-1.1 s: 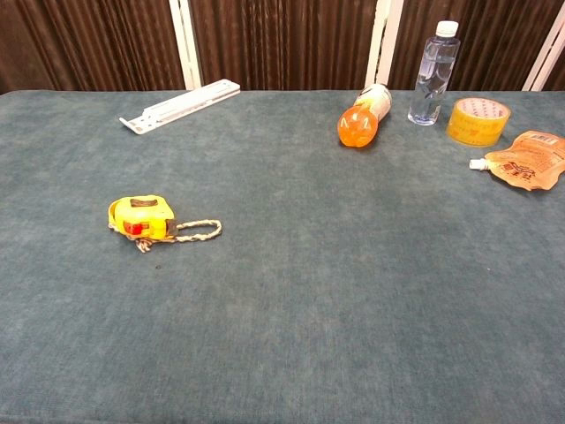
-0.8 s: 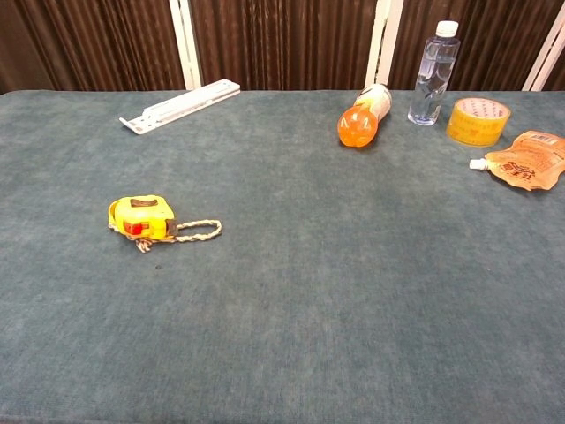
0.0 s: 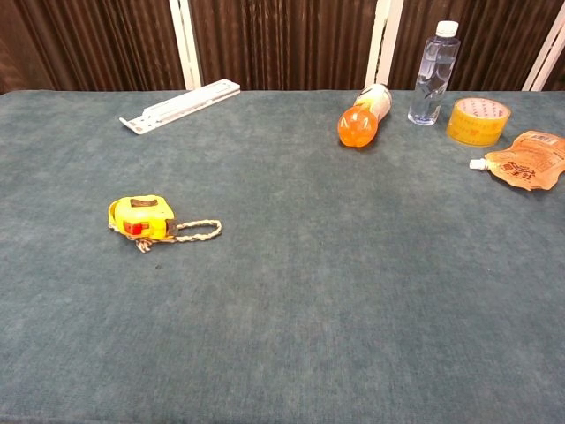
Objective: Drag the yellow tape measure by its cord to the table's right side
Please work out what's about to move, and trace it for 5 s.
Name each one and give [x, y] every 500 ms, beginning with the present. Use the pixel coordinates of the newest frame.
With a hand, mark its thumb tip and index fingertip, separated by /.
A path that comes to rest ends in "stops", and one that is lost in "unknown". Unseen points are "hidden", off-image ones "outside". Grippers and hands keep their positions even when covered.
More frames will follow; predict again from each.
yellow tape measure with cord: [144, 218] [144, 218] [144, 218] [144, 218] [144, 218] [144, 218] [154, 218] [197, 214] [253, 206] [298, 198] [303, 197]
five-fingered robot hand: outside [373, 205]/[316, 137] [270, 209]/[233, 167] [236, 243]/[203, 203] [226, 250]/[206, 225] [226, 246]/[213, 229] [227, 240]/[226, 227] [263, 213]/[267, 201] [309, 157]/[311, 145] [355, 107]/[358, 93] [439, 126]/[454, 112]

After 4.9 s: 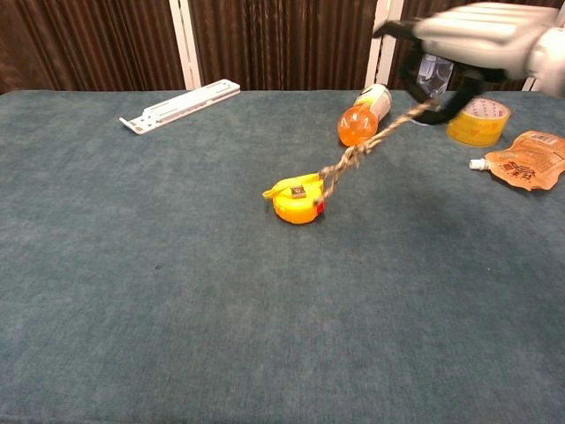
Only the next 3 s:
yellow tape measure with cord: [298, 198] [324, 194] [377, 187] [444, 209] [522, 233] [537, 236] [537, 236]
five-fingered robot hand: [417, 117]/[429, 103] [530, 161]/[553, 147] outside outside outside outside outside

